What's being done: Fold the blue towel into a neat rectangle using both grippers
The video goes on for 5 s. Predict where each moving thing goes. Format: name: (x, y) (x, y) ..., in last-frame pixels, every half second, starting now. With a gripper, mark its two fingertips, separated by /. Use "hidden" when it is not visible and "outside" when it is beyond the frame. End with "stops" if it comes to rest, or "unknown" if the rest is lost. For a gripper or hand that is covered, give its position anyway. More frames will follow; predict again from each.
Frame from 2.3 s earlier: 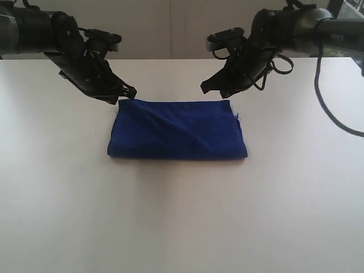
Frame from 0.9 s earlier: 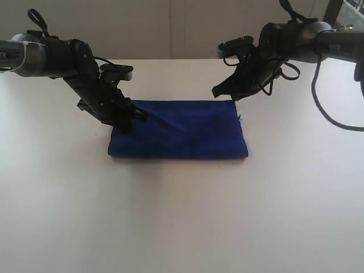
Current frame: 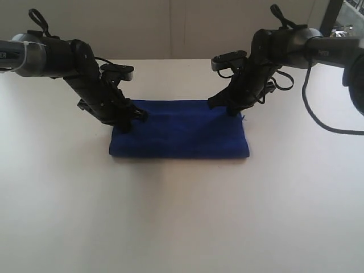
robot's left gripper: (127, 131)/(129, 131) (123, 122)/(125, 122) (104, 122)/(106, 122) (102, 140)/(104, 140) (110, 146)/(111, 146) (109, 150)/(111, 150) (54, 123)/(57, 123) (6, 109)/(8, 109) outside outside outside
robot's right gripper: (232, 117)/(232, 117) (238, 95)/(238, 95) (240, 121)/(240, 121) (245, 139)/(245, 139) (243, 140)/(243, 140) (243, 139)/(243, 139) (272, 109)/(272, 109) (338, 90)/(338, 90) outside outside outside

